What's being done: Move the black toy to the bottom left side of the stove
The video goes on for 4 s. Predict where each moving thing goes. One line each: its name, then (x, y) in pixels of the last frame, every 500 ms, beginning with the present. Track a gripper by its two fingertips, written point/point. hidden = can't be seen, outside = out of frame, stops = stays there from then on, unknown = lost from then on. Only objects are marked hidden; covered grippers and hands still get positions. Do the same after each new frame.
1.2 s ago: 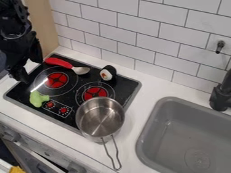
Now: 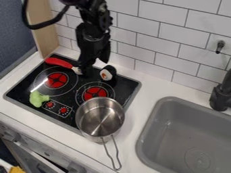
black and white toy sushi roll: (108, 73) (108, 73) (108, 73) (107, 73) (76, 66) (38, 62) (18, 77) (18, 83) (17, 84)
black robot gripper: (90, 76)/(106, 62) (99, 80)/(115, 67) (104, 82)/(117, 72) (103, 83)/(113, 74) (73, 76)/(82, 67) (37, 72)/(45, 63) (17, 87)/(25, 77) (15, 95)/(27, 81) (14, 92)/(29, 74)

